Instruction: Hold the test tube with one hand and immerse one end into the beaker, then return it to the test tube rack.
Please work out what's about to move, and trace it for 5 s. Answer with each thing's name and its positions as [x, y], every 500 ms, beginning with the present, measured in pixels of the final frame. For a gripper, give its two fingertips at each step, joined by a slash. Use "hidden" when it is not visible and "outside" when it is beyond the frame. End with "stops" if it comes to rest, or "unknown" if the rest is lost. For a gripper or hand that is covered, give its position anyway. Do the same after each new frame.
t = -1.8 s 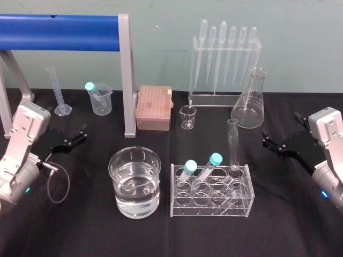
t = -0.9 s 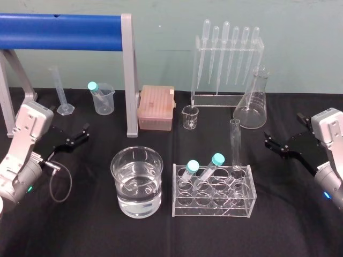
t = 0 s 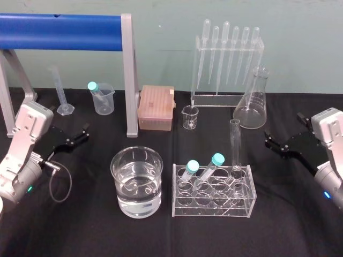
robot's right gripper: [263, 129]/[293, 114] [270, 88]/[298, 77] [252, 96]/[272, 76] [228, 130]/[243, 106] [218, 133]/[234, 112] [218, 137]/[234, 117] [215, 139]/[231, 118] [215, 139]/[231, 118] [217, 135]/[229, 121] [222, 131]/[226, 125] [222, 131]/[226, 126]

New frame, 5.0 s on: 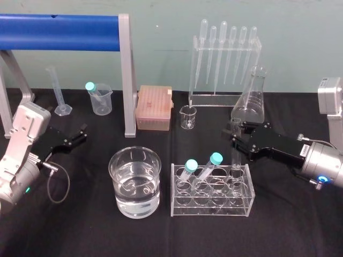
glass test tube: [236, 155] [240, 140] [241, 108] [239, 106] [239, 107] [239, 107] [239, 107] [239, 107] [210, 93] [174, 95] [148, 111]
robot's right gripper: [222, 131]/[226, 126] [227, 114]/[230, 109] [235, 75]/[239, 70] [231, 79]/[235, 75] [231, 79]/[235, 74] [231, 78]/[235, 74] [231, 78]/[235, 74] [231, 78]/[235, 74] [214, 61]/[218, 56] [158, 65]/[160, 57] [131, 86]/[131, 78]

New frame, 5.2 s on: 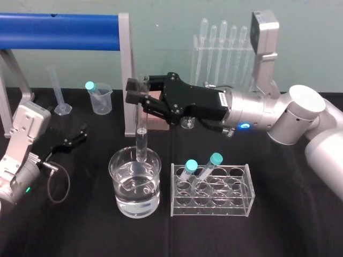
glass test tube: [142, 118] [135, 131] [134, 139] [135, 146] [136, 148] stops
robot's right gripper: [126, 94]/[126, 86] [116, 108]/[116, 101] [114, 119]/[114, 112] [113, 126]/[114, 120] [117, 132]/[117, 125] stops

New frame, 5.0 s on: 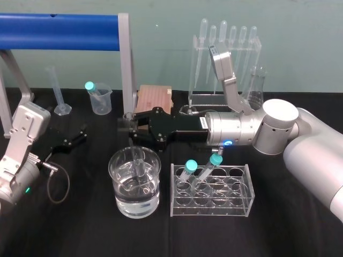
glass test tube: [136, 149] [136, 149] [136, 149] [136, 149] [136, 149] [136, 149] [136, 149] [136, 149] [136, 149] [145, 125] [155, 101]
robot's right gripper: [117, 131]/[117, 124] [117, 131]/[117, 124] [117, 131]/[117, 124] [117, 131]/[117, 124] [117, 131]/[117, 124] [117, 131]/[117, 124] [117, 131]/[117, 124] [117, 131]/[117, 124] [117, 131]/[117, 124] [117, 131]/[117, 124] [128, 100]/[126, 91]

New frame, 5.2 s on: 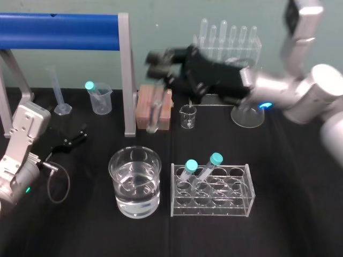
glass test tube: [159, 91] [213, 79] [261, 99] [255, 112] [249, 125] [243, 135] [239, 142] [235, 149] [234, 151] [234, 152] [235, 156]
robot's right gripper: [148, 69]/[147, 59] [214, 45]/[217, 37] [255, 68]/[260, 61] [243, 91]/[247, 86] [231, 101]/[234, 96] [229, 106]/[233, 101] [225, 118]/[228, 113] [221, 127]/[224, 123] [219, 128]/[222, 123] [217, 129]/[222, 121] [214, 133]/[224, 116]

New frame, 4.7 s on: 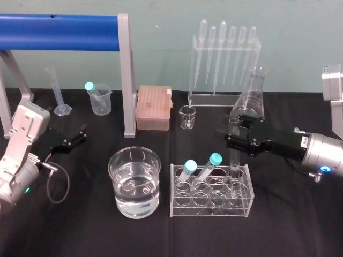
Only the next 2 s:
robot's right gripper: [216, 131]/[223, 119] [214, 135]/[226, 115] [241, 78]/[262, 56] [241, 109]/[263, 98] [232, 119]/[254, 109]

